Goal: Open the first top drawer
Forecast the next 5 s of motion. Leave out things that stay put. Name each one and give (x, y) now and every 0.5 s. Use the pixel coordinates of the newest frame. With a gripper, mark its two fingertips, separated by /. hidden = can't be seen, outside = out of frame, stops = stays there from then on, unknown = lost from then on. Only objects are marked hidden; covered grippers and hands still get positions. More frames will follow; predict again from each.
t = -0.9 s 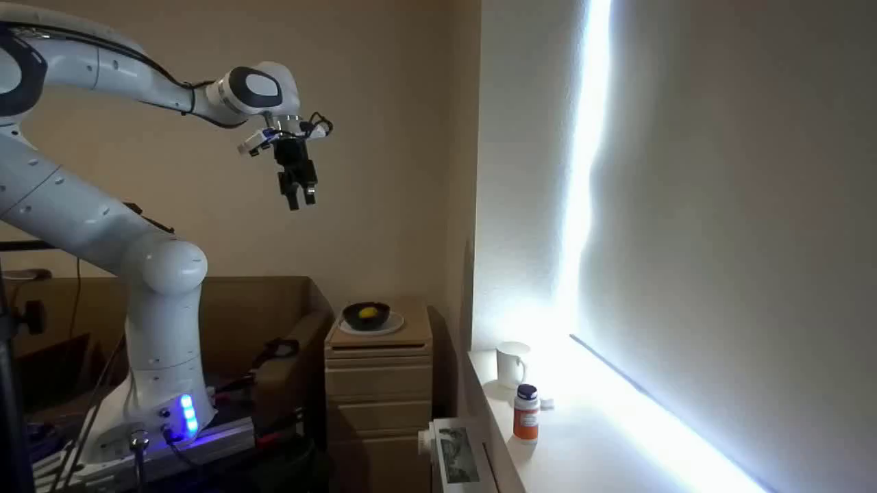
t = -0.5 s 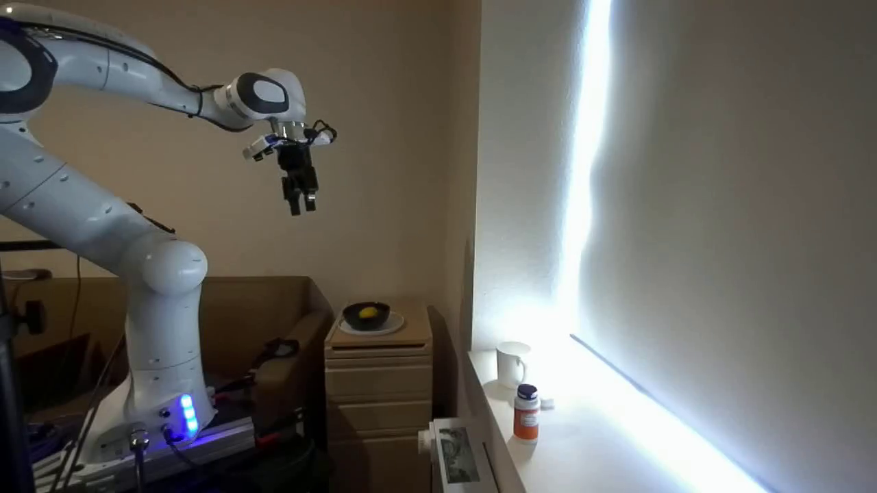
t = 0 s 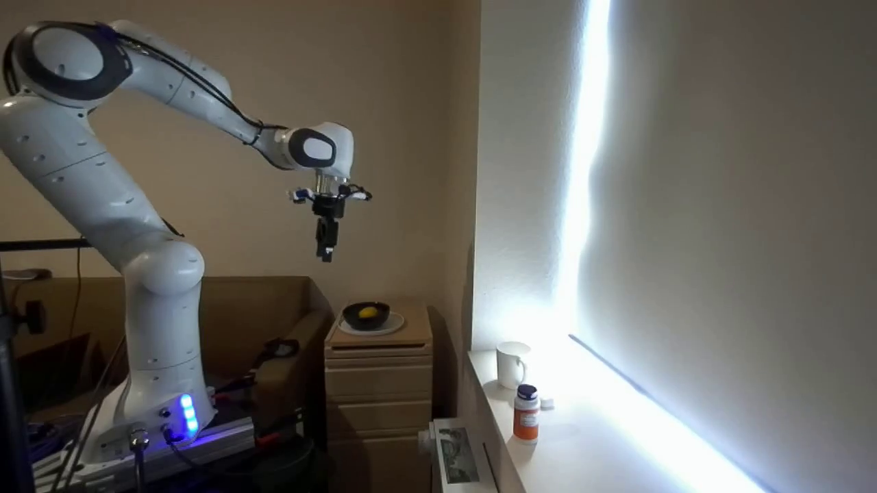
gripper: (328, 262)/(322, 258) (330, 277)/(324, 271) (344, 298)/(346, 288) (348, 312)/(354, 301) (365, 326)/(370, 314) (378, 337)/(381, 323) (379, 341)/(381, 327) (387, 355)/(388, 341) stops

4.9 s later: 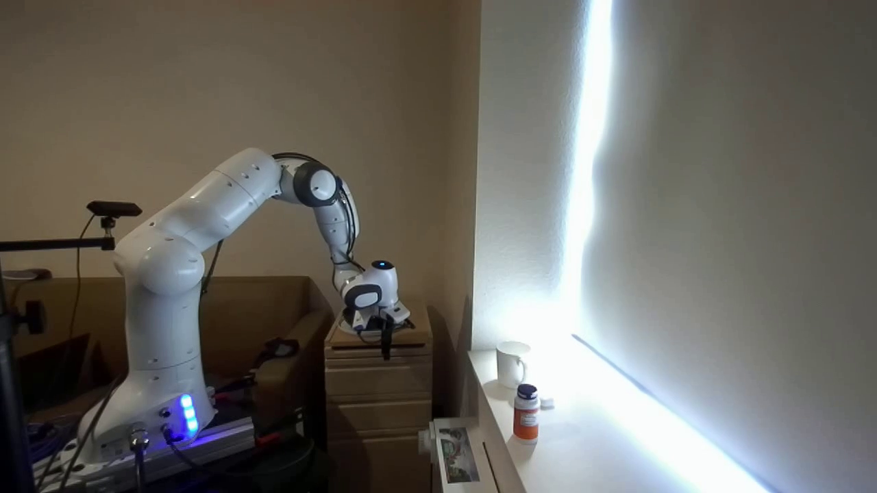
gripper: (388, 359)/(389, 343) (387, 360)/(388, 344) (384, 367)/(386, 350) (385, 366)/(387, 349) (387, 367)/(389, 350) (387, 367)/(389, 350) (385, 372)/(388, 355) (381, 379)/(388, 365) (376, 384)/(386, 373) stops

